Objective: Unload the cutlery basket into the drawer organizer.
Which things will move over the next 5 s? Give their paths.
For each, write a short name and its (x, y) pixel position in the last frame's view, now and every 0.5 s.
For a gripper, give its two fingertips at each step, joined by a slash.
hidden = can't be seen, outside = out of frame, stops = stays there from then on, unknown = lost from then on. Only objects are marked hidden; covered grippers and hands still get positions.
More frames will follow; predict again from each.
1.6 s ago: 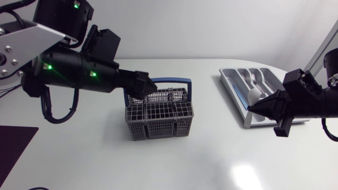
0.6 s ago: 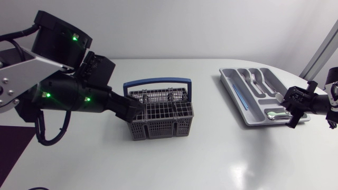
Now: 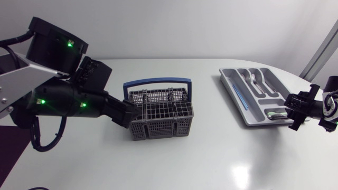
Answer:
robot's left gripper: (119, 107)/(142, 118) (118, 117)/(140, 130) (117, 122)/(139, 136) (116, 127)/(137, 142) (116, 126)/(137, 140) (116, 125)/(136, 140) (118, 124)/(138, 138) (119, 124)/(138, 139) (118, 128)/(136, 142) (118, 128)/(136, 143) (121, 127)/(139, 142)
robot's right gripper: (285, 111)/(289, 102) (275, 120)/(286, 103) (241, 126)/(252, 109) (217, 119)/(232, 108) (202, 118)/(221, 110) (189, 114)/(212, 108) (176, 105)/(201, 105) (170, 107)/(194, 105) (167, 106)/(187, 106) (172, 104)/(184, 104) (173, 104)/(179, 104)

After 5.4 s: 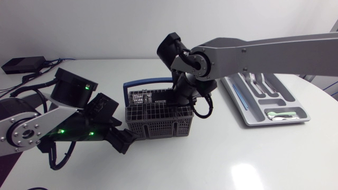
small pale spoon: hidden hidden hidden hidden hidden hidden hidden hidden hidden (251, 102) (265, 109)
robot's left gripper: (121, 127)/(139, 142) (121, 128)/(139, 143) (122, 129)/(140, 144) (125, 130)/(142, 145) (128, 130)/(145, 146) (130, 130)/(147, 145) (131, 131)/(149, 147) (132, 131)/(149, 147) (130, 131)/(148, 147) (128, 131)/(146, 147) (127, 133)/(145, 149)
robot's right gripper: (173, 107)/(178, 106) (174, 106)/(175, 106) (174, 105)/(174, 105) (172, 103)/(172, 103) (171, 97)/(171, 97) (171, 98)/(171, 98) (171, 95)/(171, 95) (175, 82)/(175, 82) (221, 77)/(221, 77) (272, 90)/(272, 90) (295, 96)/(295, 96)

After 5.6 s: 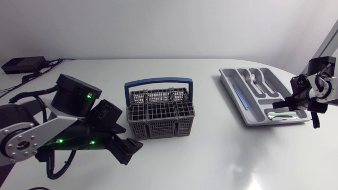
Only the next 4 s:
robot's left gripper: (125, 134)/(143, 151) (118, 130)/(137, 145) (109, 125)/(128, 135) (108, 121)/(127, 128) (109, 115)/(128, 122) (107, 115)/(127, 122) (88, 107)/(110, 115) (67, 106)/(92, 114) (58, 114)/(84, 122)
robot's right gripper: (291, 107)/(292, 107) (268, 110)/(288, 107) (222, 106)/(243, 105) (196, 115)/(217, 113) (192, 116)/(213, 114) (198, 112)/(220, 110) (220, 99)/(245, 99) (248, 102)/(276, 101) (262, 108)/(292, 107)

